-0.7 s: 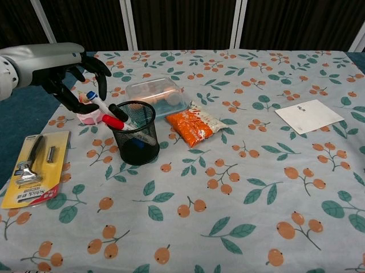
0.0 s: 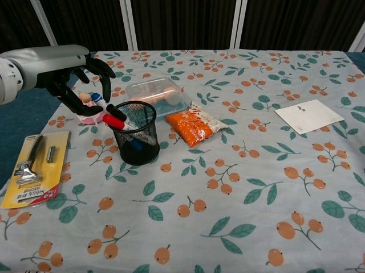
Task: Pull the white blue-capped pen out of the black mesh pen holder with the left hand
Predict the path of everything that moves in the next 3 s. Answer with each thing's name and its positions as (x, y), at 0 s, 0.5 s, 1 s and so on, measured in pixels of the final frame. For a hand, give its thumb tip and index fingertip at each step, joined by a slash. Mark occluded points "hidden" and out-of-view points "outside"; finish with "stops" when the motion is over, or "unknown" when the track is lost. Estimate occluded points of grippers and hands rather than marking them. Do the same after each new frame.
white pen with blue cap: (117, 122) (117, 121) (118, 117) (93, 67) (68, 56) (70, 103) (76, 131)
marker with black cap: (129, 124) (129, 124) (131, 122) (144, 122) stops
left robot hand: (103, 109)/(107, 102) (103, 107)/(107, 102) (104, 102)/(109, 96) (77, 51)/(83, 41) (49, 40)/(55, 30) (49, 74)/(58, 58) (51, 81)/(64, 49)

